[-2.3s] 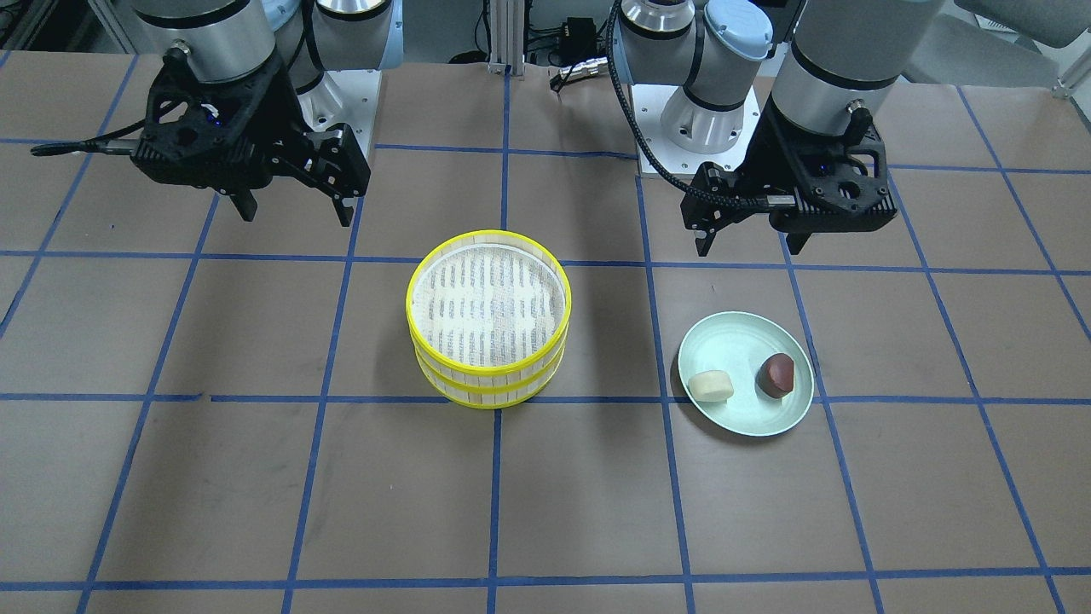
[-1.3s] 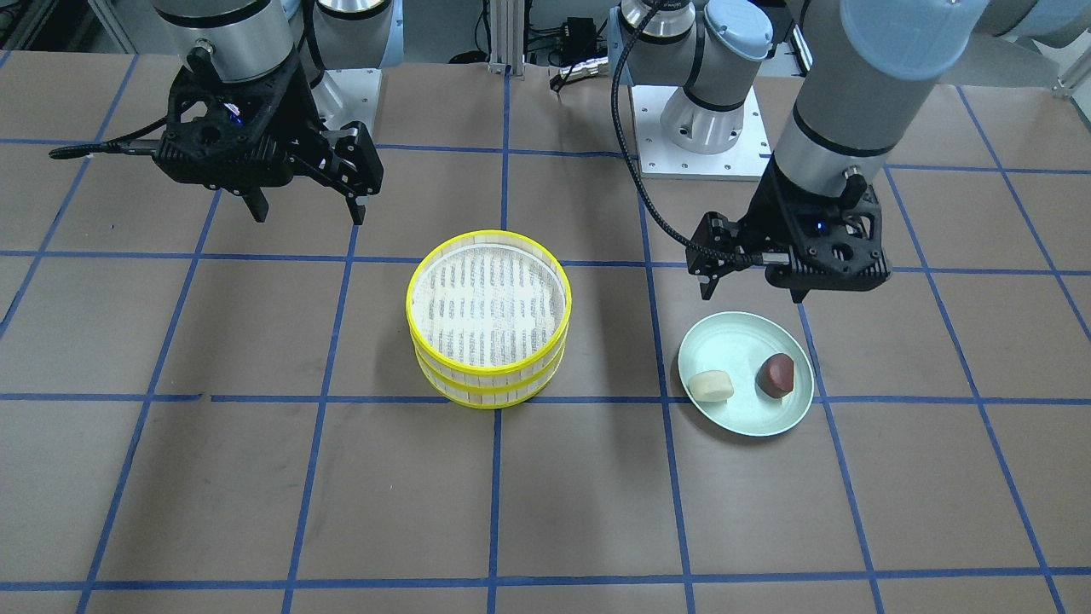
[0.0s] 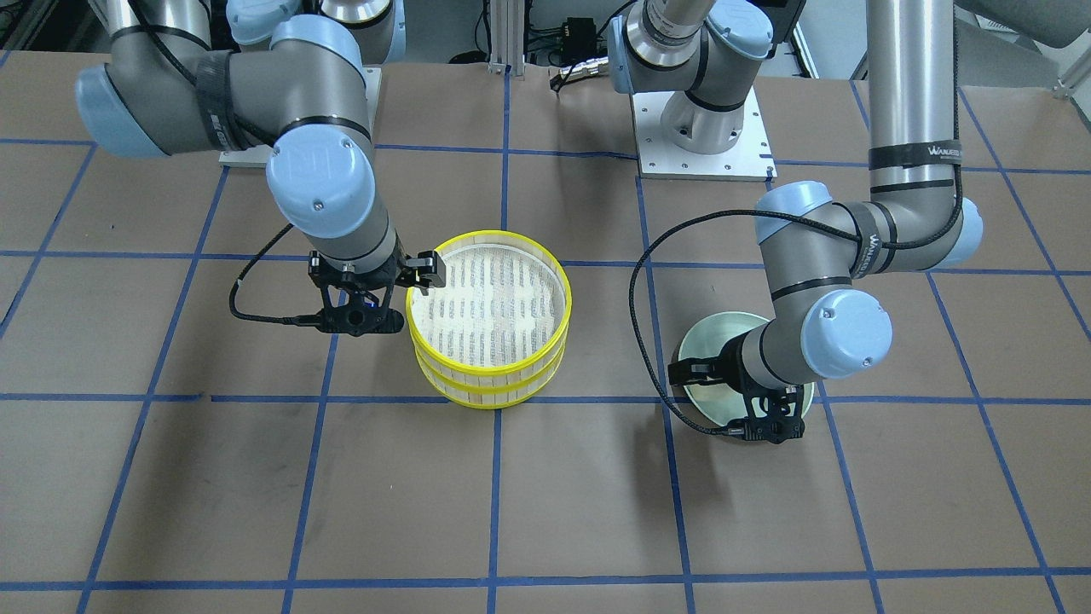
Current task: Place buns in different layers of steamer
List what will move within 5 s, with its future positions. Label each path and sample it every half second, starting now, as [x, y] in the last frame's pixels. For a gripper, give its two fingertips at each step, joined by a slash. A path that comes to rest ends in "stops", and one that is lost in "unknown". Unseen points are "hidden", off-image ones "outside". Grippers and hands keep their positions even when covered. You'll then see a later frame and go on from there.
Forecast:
yellow-rimmed steamer layer: [489, 309] [489, 309] [486, 309] [460, 298] [403, 275] [331, 248] [259, 221] [255, 218] [319, 239] [393, 265] [488, 307]
white bun: hidden [706, 396] [715, 401] [728, 398] [707, 384] [620, 377] [533, 371] [489, 368] [489, 368] [489, 368] hidden
robot's left gripper: [732, 378]/[677, 380] [717, 382]/[676, 382] [706, 392]/[700, 392] [734, 391]/[728, 391] [715, 367]/[710, 367] [570, 334]/[565, 335] [479, 311]/[473, 312] [499, 307]/[445, 312] [634, 352]/[567, 350] [792, 374]/[730, 365] [794, 365]/[739, 354]
robot's right gripper: [421, 286]/[354, 286] [431, 300]/[368, 301] [406, 304]/[394, 304] [381, 307]/[375, 307] [294, 255]/[287, 256] [152, 217]/[144, 217] [119, 209]/[111, 210] [121, 207]/[114, 208] [156, 216]/[149, 216] [304, 260]/[297, 260] [398, 308]/[392, 308]

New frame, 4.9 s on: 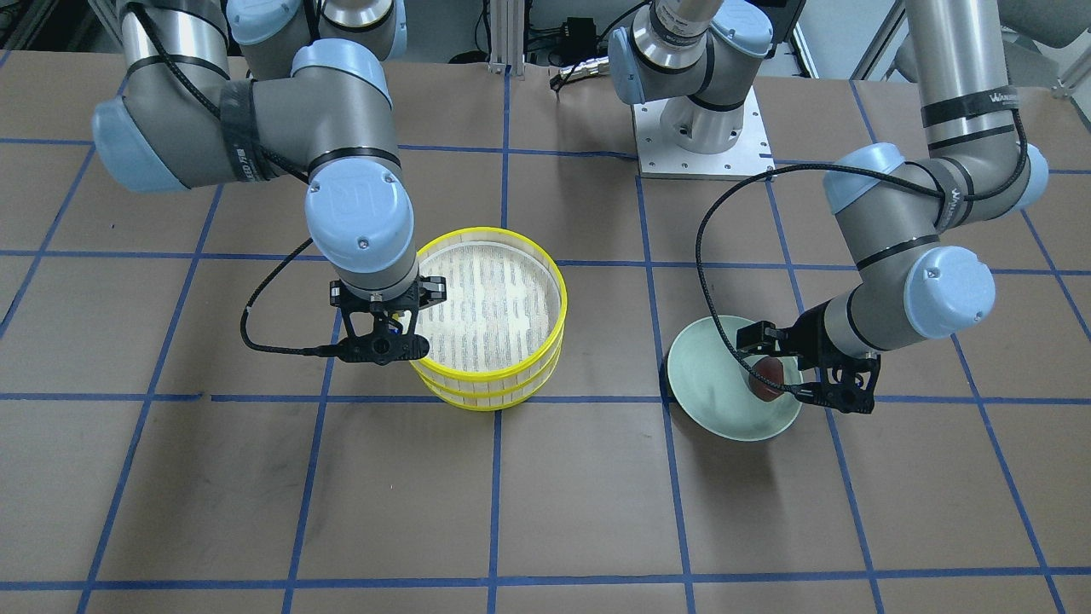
brown bun: [767, 379] [763, 379] [760, 380] [758, 380] [767, 380] [729, 359] [637, 315] [555, 279] [515, 277] [492, 283] [480, 287]
robot's left gripper: [796, 365]/[740, 354] [788, 379]/[734, 369] [777, 377]/[727, 369] [759, 376]/[744, 374] [771, 386]/[761, 385] [756, 351]/[748, 350] [640, 296]/[632, 295] [554, 271]/[547, 272] [513, 270]/[506, 271] [508, 274]/[483, 278] [517, 262]/[454, 269]
robot's right gripper: [395, 306]/[389, 306] [402, 310]/[397, 310] [404, 311]/[398, 311] [407, 306]/[401, 306] [412, 302]/[392, 304] [426, 291]/[357, 294] [394, 238]/[309, 238] [386, 223]/[297, 222] [335, 230]/[242, 224] [323, 224]/[231, 217] [329, 214]/[238, 211]

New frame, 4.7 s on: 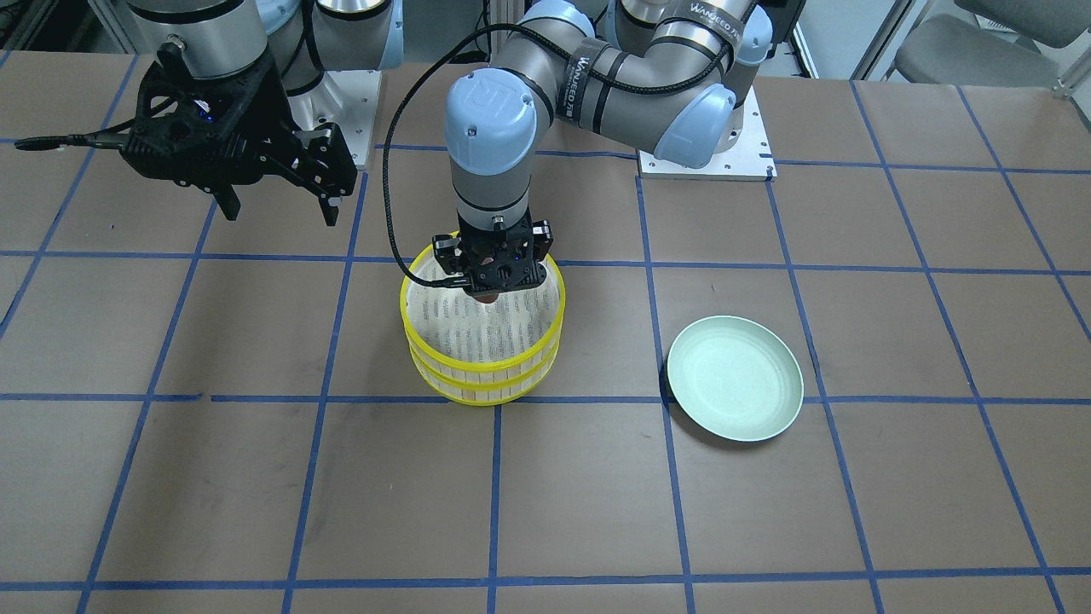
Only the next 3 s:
robot's left gripper: [513, 272]/[473, 278] [521, 262]/[456, 267] [594, 279]/[526, 278] [728, 298]/[654, 295] [789, 253]/[703, 253] [788, 237]/[704, 235] [785, 231]/[701, 228]

